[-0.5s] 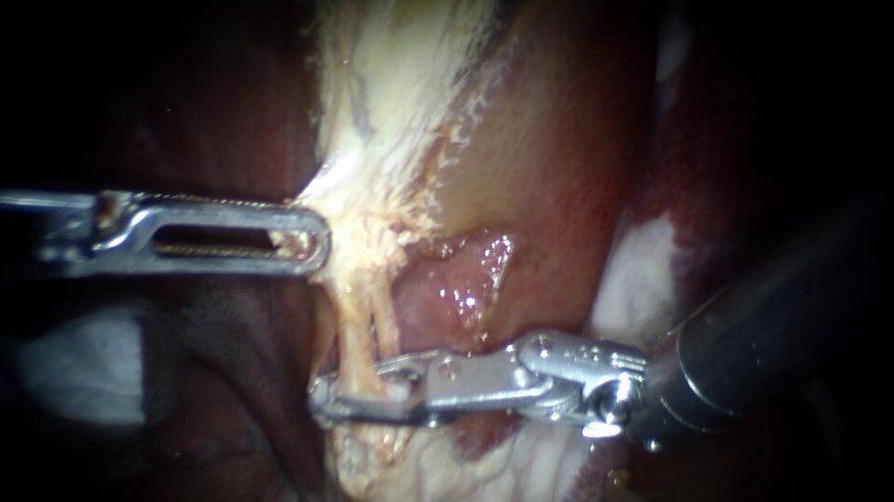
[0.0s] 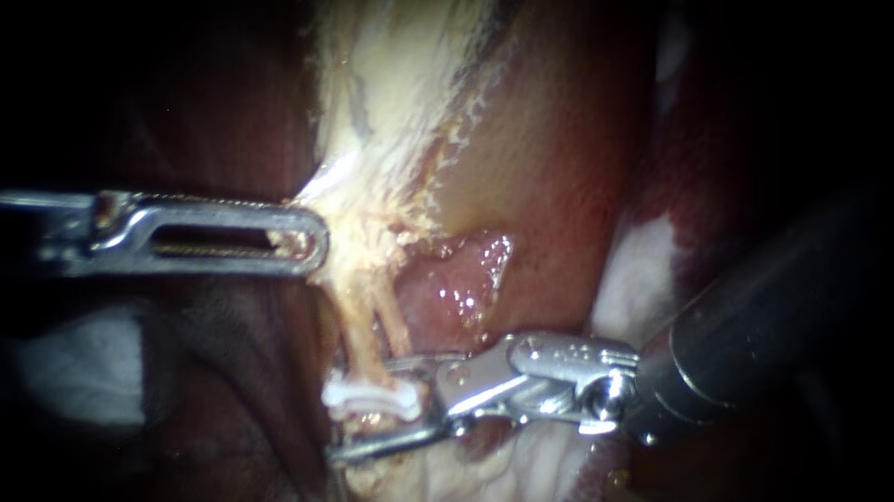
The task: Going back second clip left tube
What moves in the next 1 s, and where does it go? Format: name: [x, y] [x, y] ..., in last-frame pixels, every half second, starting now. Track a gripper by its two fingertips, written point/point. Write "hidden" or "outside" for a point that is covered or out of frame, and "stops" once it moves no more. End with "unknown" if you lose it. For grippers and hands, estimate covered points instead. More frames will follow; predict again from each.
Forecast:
right gripper: [335, 371]/[331, 456] [343, 349]/[354, 440] [443, 313]/[453, 415]

